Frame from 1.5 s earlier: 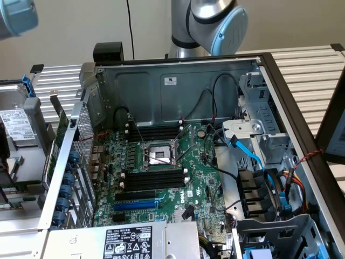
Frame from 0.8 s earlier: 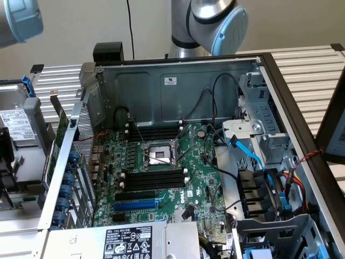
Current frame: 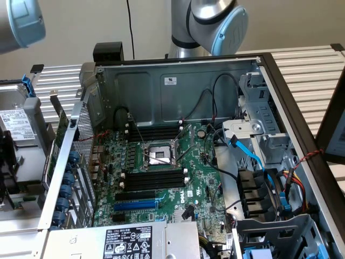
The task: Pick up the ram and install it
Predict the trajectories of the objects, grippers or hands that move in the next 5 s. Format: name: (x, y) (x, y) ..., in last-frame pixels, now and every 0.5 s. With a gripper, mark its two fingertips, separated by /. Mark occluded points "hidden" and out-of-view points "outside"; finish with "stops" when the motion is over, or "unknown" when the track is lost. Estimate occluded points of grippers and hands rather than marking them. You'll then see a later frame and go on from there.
green RAM stick: (3, 206) (3, 201) (2, 197) (2, 193) (1, 184) (0, 175) (0, 166) (0, 156) (0, 147) (0, 137) (0, 126)
black robot gripper: (12, 207)/(14, 202) (10, 203)/(13, 199) (9, 199)/(11, 195) (8, 195)/(10, 191) (4, 185)/(6, 181) (0, 175)/(2, 172) outside outside (0, 148)/(2, 145) (1, 138)/(3, 135) (2, 127)/(4, 124)

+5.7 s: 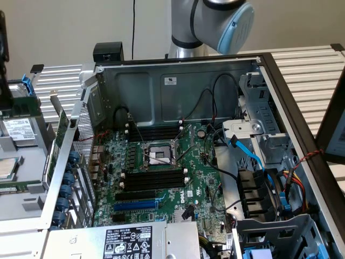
green RAM stick: (1, 108) (8, 103) (19, 100) (34, 100) (49, 99) (63, 99) (78, 98) (93, 98) (107, 98) (118, 95) (125, 92)
black robot gripper: (5, 110)/(8, 106) (15, 104)/(17, 101) (27, 101)/(29, 98) (42, 100)/(44, 97) (58, 100)/(60, 97) (74, 100)/(75, 96) (89, 99)/(91, 96) (104, 99)/(106, 96) (119, 99)/(120, 96) (129, 96)/(130, 93) (136, 93)/(136, 90)

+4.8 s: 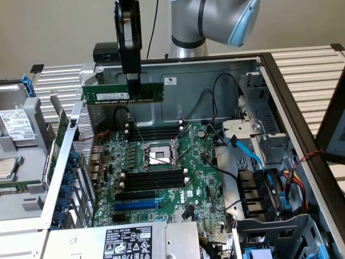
green RAM stick: (123, 93) (127, 89) (132, 87) (138, 87) (144, 87) (149, 88) (152, 89) (154, 89) (154, 91) (153, 95) (153, 98)
black robot gripper: (134, 94)/(135, 91) (138, 90)/(138, 87) (143, 88)/(143, 85) (149, 88)/(149, 85) (154, 88)/(155, 85) (159, 89)/(159, 85) (162, 90)/(163, 86) (164, 90)/(164, 86) (164, 92)/(164, 89) (163, 96)/(163, 92) (163, 99)/(163, 96)

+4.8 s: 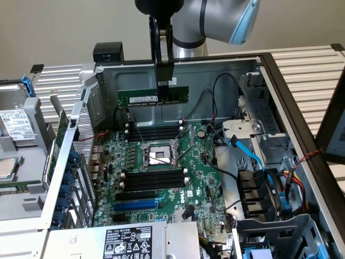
green RAM stick: (153, 97) (153, 100) (152, 103) (151, 108) (151, 110) (151, 113) (151, 120) (150, 127) (151, 132) (151, 136) (151, 140)
black robot gripper: (163, 98)/(163, 94) (162, 101)/(162, 97) (161, 104)/(161, 101) (160, 108)/(160, 105) (160, 110)/(160, 107) (160, 113)/(160, 110) (159, 121)/(159, 118) (159, 128)/(159, 125) (159, 133)/(159, 130) (159, 137)/(159, 134) (159, 141)/(159, 138)

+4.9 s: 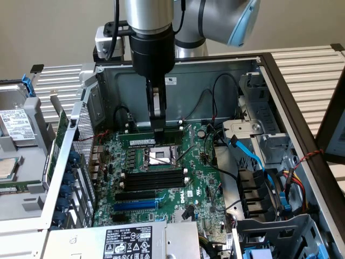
green RAM stick: (151, 139) (151, 143) (151, 146) (152, 150) (152, 154) (152, 157) (152, 160) (153, 163) (153, 165) (153, 167) (153, 169)
black robot gripper: (159, 141)/(159, 138) (159, 144)/(159, 141) (159, 147)/(159, 144) (160, 151)/(160, 148) (160, 155)/(160, 152) (160, 158)/(160, 155) (161, 162)/(161, 159) (161, 164)/(161, 161) (161, 166)/(161, 163) (161, 168)/(161, 165) (161, 170)/(161, 166)

